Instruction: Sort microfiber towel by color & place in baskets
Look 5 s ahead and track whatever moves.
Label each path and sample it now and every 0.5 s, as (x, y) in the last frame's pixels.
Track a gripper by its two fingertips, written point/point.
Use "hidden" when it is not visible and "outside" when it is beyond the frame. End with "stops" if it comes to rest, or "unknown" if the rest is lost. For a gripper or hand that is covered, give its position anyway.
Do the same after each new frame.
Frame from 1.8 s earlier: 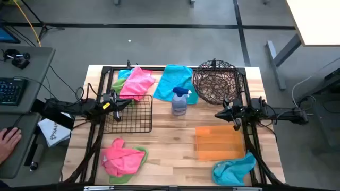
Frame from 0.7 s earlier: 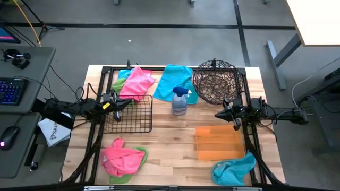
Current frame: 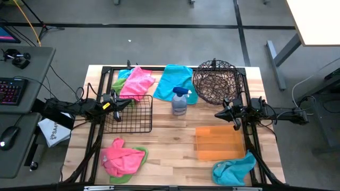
pink microfiber towel: (137, 83) (137, 83) (137, 83) (137, 83) (137, 83) (137, 83) (135, 80) (131, 88) (127, 104) (126, 118) (131, 120)
robot's left gripper: (132, 100)/(132, 100) (122, 88)/(122, 88) (134, 63)/(134, 63) (129, 68)/(130, 69) (121, 86)/(126, 87) (125, 86)/(130, 87) (130, 81)/(130, 81) (134, 77)/(134, 77) (121, 97)/(121, 97) (128, 119)/(128, 119) (131, 120)/(131, 122)

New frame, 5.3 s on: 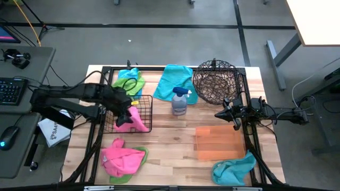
pink microfiber towel: (121, 159) (121, 159) (121, 159) (122, 158) (128, 152) (133, 147) (144, 126) (139, 113) (131, 119) stops
robot's left gripper: (132, 117)/(133, 122) (130, 116)/(130, 122) (122, 140)/(117, 148) (127, 154)/(123, 162) (128, 155)/(126, 160) (128, 151)/(128, 152) (148, 122)/(148, 122) (130, 104)/(130, 104) (125, 118)/(125, 118) (125, 117)/(126, 123) (123, 152)/(121, 162)

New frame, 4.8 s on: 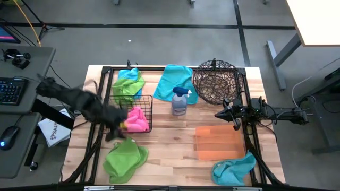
green microfiber towel: (125, 160) (125, 160) (127, 160) (174, 136) (203, 132) (213, 131) (217, 124) (216, 130) (215, 136) (214, 142) (214, 142)
robot's left gripper: (127, 132)/(126, 140) (124, 156)/(123, 166) (132, 158)/(132, 160) (171, 133)/(171, 133) (206, 127)/(206, 127) (217, 129)/(217, 129) (218, 124)/(218, 124) (213, 138)/(213, 138) (212, 135)/(211, 143) (204, 127)/(202, 137) (177, 113)/(178, 121)

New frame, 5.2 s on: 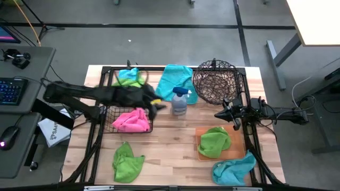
green microfiber towel: (127, 89) (127, 89) (127, 89) (127, 89) (127, 89) (126, 84) (124, 77) (134, 82) (144, 88) (160, 101) (174, 113)
robot's left gripper: (163, 99)/(166, 105) (122, 76)/(128, 79) (116, 79)/(122, 82) (117, 83)/(122, 87) (117, 84)/(120, 88) (119, 87)/(119, 88) (123, 68)/(123, 68) (115, 54)/(115, 54) (132, 72)/(132, 72) (150, 94)/(150, 94) (164, 102)/(164, 102)
robot's right gripper: (215, 116)/(215, 116) (215, 116)/(215, 116) (215, 116)/(215, 116) (215, 116)/(215, 116) (215, 116)/(215, 116) (215, 116)/(215, 116) (215, 116)/(215, 116) (215, 116)/(215, 116) (221, 96)/(221, 96) (229, 88)/(229, 88) (185, 99)/(184, 97)

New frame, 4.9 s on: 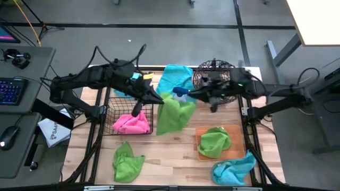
green microfiber towel: (174, 114) (174, 113) (175, 112) (175, 111) (207, 117) (220, 140) (221, 142) stops
robot's left gripper: (163, 103)/(163, 103) (164, 99)/(164, 99) (165, 97)/(165, 97) (165, 87)/(165, 91) (146, 81)/(148, 88) (146, 83)/(147, 89) (145, 81)/(147, 87) (145, 80)/(147, 87) (145, 80)/(147, 87) (149, 121)/(149, 127) (122, 170)/(121, 176)
robot's right gripper: (187, 96)/(187, 96) (173, 102)/(171, 90) (165, 108)/(164, 95) (168, 106)/(168, 106) (203, 112)/(203, 112) (214, 131)/(214, 131) (218, 140)/(218, 139) (218, 144)/(222, 139) (217, 130)/(223, 122) (206, 115)/(213, 106) (198, 114)/(204, 106)

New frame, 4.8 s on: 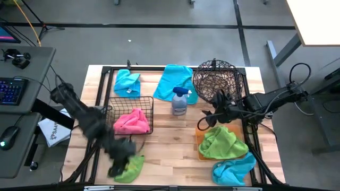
green microfiber towel: (127, 164) (127, 164) (127, 164) (130, 164) (140, 164) (154, 151) (166, 131) (170, 131) (191, 131) (211, 132) (219, 138)
robot's left gripper: (129, 164)/(128, 169) (124, 167)/(122, 173) (123, 165)/(120, 175) (125, 160)/(122, 170) (127, 168)/(127, 168) (150, 142)/(150, 142) (160, 130)/(160, 130) (162, 129)/(162, 129) (162, 126)/(162, 128) (142, 109)/(144, 115) (139, 111)/(142, 118)
robot's right gripper: (202, 112)/(209, 103) (191, 115)/(196, 109) (191, 114)/(195, 108) (191, 115)/(196, 108) (191, 116)/(196, 109) (186, 126)/(183, 115) (171, 131)/(172, 118) (165, 133)/(165, 120) (168, 126)/(168, 126) (216, 121)/(216, 121) (225, 134)/(225, 134)

